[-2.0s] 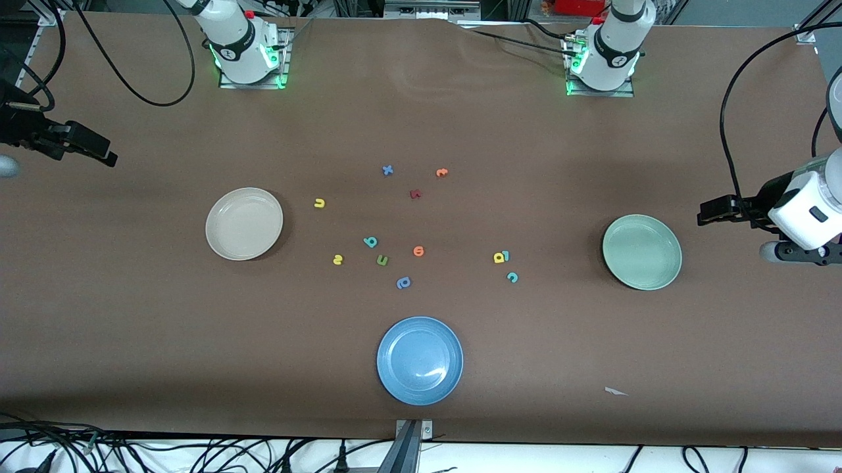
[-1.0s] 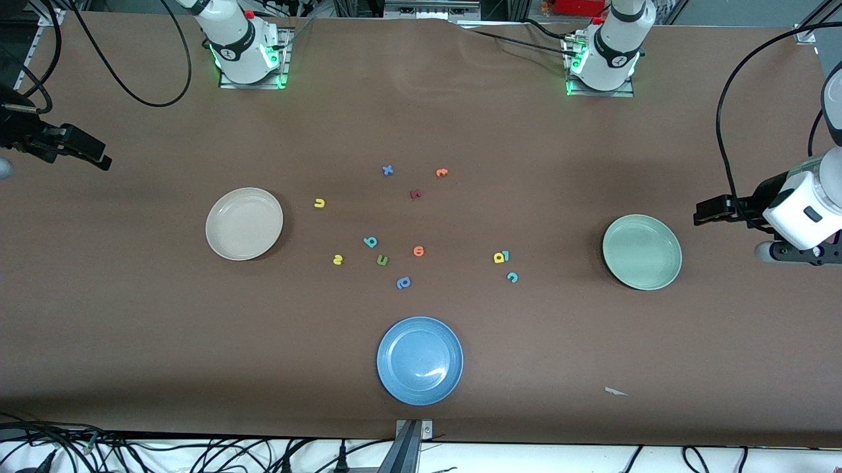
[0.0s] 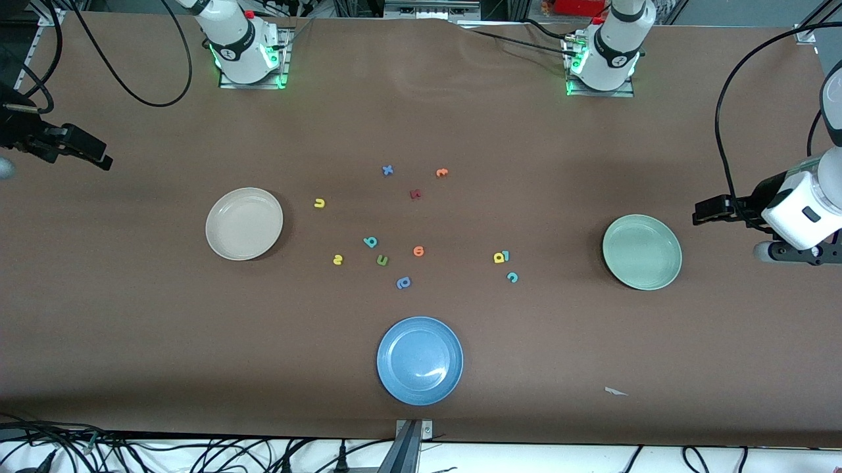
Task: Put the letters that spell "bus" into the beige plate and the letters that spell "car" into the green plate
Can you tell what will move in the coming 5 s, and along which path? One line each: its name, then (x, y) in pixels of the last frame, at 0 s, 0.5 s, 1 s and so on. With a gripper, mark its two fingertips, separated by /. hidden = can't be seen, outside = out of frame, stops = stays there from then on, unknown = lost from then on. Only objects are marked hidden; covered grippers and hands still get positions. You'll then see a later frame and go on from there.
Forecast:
robot's left gripper: (695, 220)/(743, 222) (695, 220)/(743, 222) (695, 220)/(743, 222) (695, 220)/(743, 222) (695, 220)/(743, 222) (695, 220)/(743, 222) (695, 220)/(743, 222) (695, 220)/(743, 222) (695, 220)/(743, 222) (676, 220)/(724, 221) (621, 237)/(664, 225)
robot's right gripper: (59, 159)/(109, 166) (60, 159)/(109, 166) (61, 159)/(111, 166) (61, 159)/(111, 166) (65, 160)/(115, 165) (66, 160)/(116, 165) (66, 160)/(116, 165) (67, 157)/(117, 163) (64, 157)/(114, 163) (64, 157)/(114, 163) (80, 148)/(130, 154)

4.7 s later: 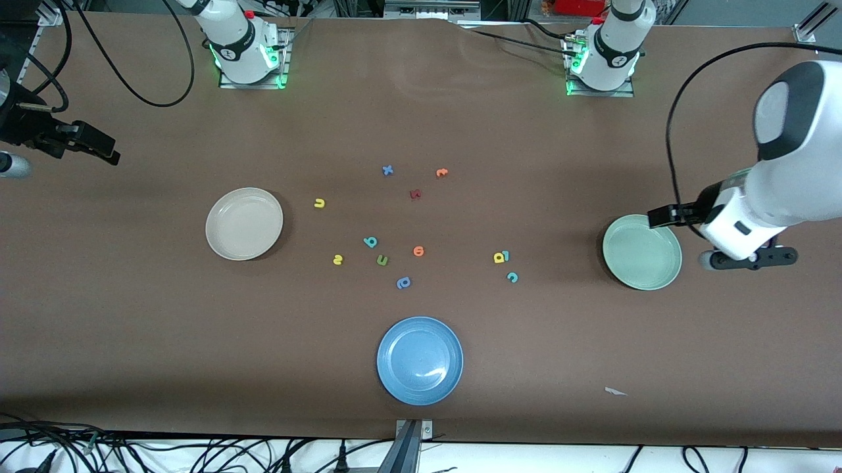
robot's left gripper: (653, 222)/(699, 219) (597, 251)/(636, 233) (551, 282)/(577, 254) (527, 295)/(547, 266) (510, 290)/(530, 264) (508, 289)/(525, 266) (507, 285)/(520, 267) (508, 282)/(515, 273) (510, 281)/(515, 274) (557, 257)/(565, 251) (612, 240)/(621, 236)
robot's right gripper: (65, 155)/(116, 161) (109, 155)/(157, 158) (186, 172)/(231, 179) (268, 185)/(303, 199) (298, 183)/(324, 202) (309, 190)/(322, 214) (314, 193)/(321, 217) (318, 200)/(322, 215) (317, 203)/(319, 211) (262, 208)/(268, 216) (257, 205)/(267, 219)

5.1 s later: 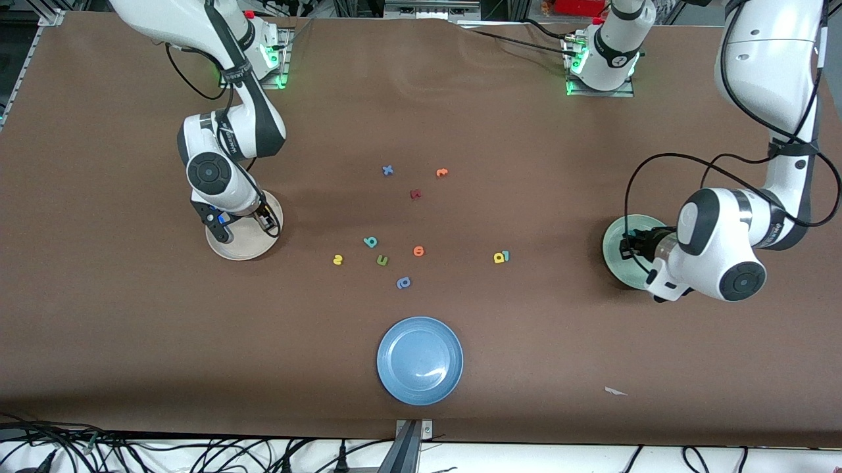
yellow letter s: (338, 259) (338, 259) (338, 259) (338, 259) (338, 259) (338, 259) (338, 259) (336, 261) (326, 265) hidden (241, 227)
robot's left gripper: (625, 236)/(634, 233) (636, 237)/(644, 234) (636, 236)/(651, 232) (608, 235)/(642, 223) (544, 255)/(572, 234) (506, 268)/(526, 245) (504, 272)/(515, 244) (494, 273)/(502, 244) (488, 272)/(493, 251) (493, 274)/(498, 254) (497, 271)/(499, 262)
robot's right gripper: (255, 203)/(268, 222) (260, 198)/(288, 219) (293, 225)/(327, 237) (321, 249)/(347, 258) (330, 254)/(348, 260) (330, 254)/(345, 259) (331, 254)/(344, 259) (332, 257)/(340, 259) (322, 261)/(329, 264) (248, 245)/(257, 247) (229, 221)/(239, 222)

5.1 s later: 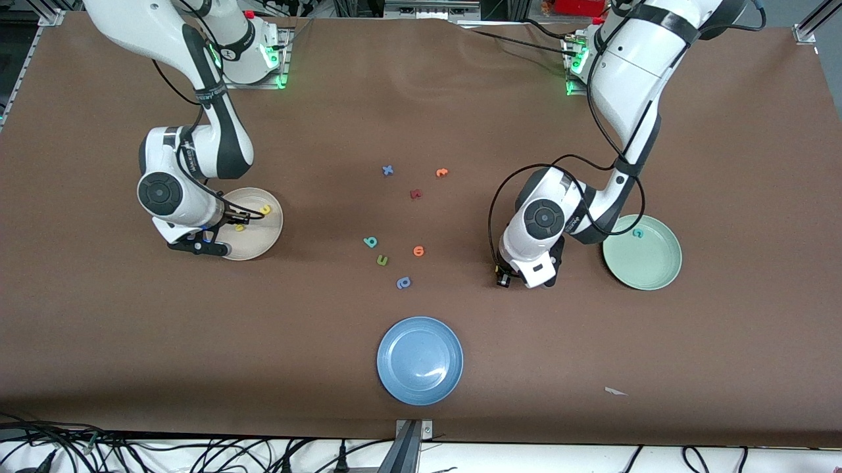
teal letter b: (371, 242) (371, 242) (371, 242) (371, 242) (371, 242) (371, 242) (369, 244) (363, 250) hidden (347, 263) hidden
yellow letter a: hidden (532, 269) (605, 236) (616, 234) (626, 233) hidden hidden hidden hidden (626, 233) (626, 233)
robot's left gripper: (499, 273)/(501, 264) (531, 276)/(536, 267) (599, 241)/(608, 235) (629, 235)/(639, 231) (622, 239)/(640, 231) (600, 242)/(633, 227) (533, 252)/(562, 234) (501, 259)/(529, 242) (499, 261)/(525, 247) (506, 259)/(518, 252) (510, 257)/(514, 255)
robot's right gripper: (223, 219)/(239, 221) (234, 221)/(269, 227) (310, 224)/(341, 238) (353, 238)/(372, 251) (361, 233)/(380, 246) (362, 234)/(378, 245) (362, 236)/(377, 246) (367, 240)/(372, 244) (358, 245)/(365, 250) (339, 248)/(358, 261) (335, 254)/(353, 266)

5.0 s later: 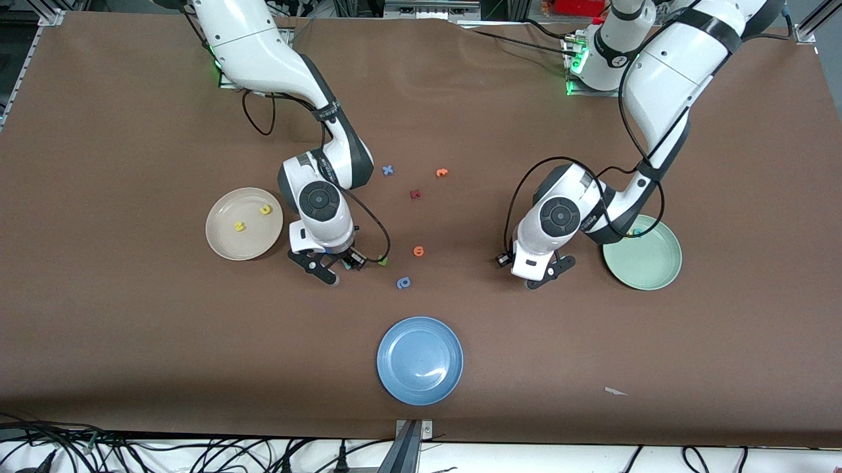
teal letter r: hidden hidden (604, 233) hidden (624, 252) stops
robot's left gripper: (510, 257)/(514, 255) (529, 258)/(533, 256) (605, 236)/(609, 234) (642, 242)/(646, 241) (631, 251)/(635, 250) (639, 257)/(657, 251) (669, 242)/(709, 229) (698, 225)/(743, 214) (686, 222)/(736, 214) (714, 223)/(761, 216) (701, 229)/(749, 226)
robot's right gripper: (335, 254)/(353, 266) (338, 259)/(354, 271) (341, 261)/(354, 270) (343, 261)/(353, 269) (302, 261)/(315, 268) (229, 232)/(244, 237) (222, 211)/(252, 221) (202, 208)/(243, 218) (158, 215)/(208, 218) (119, 207)/(167, 207) (63, 180)/(109, 185)

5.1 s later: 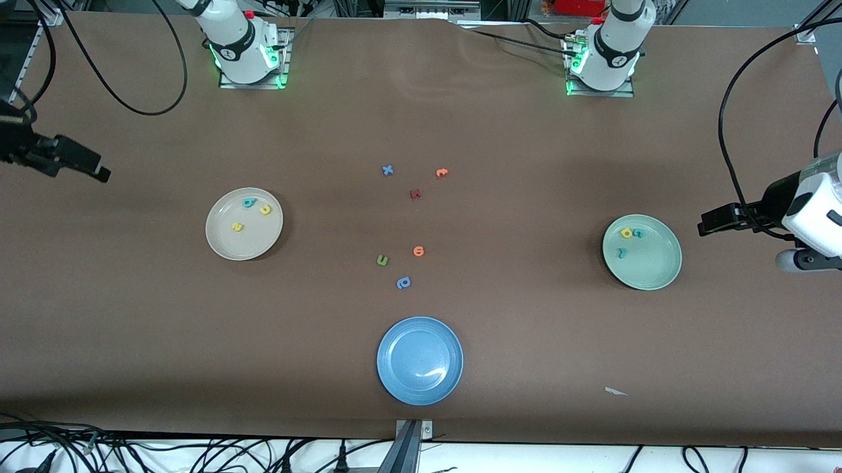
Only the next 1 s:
robot's right gripper: (61, 172)/(108, 177) (73, 151)/(124, 155) (68, 146)/(118, 151)

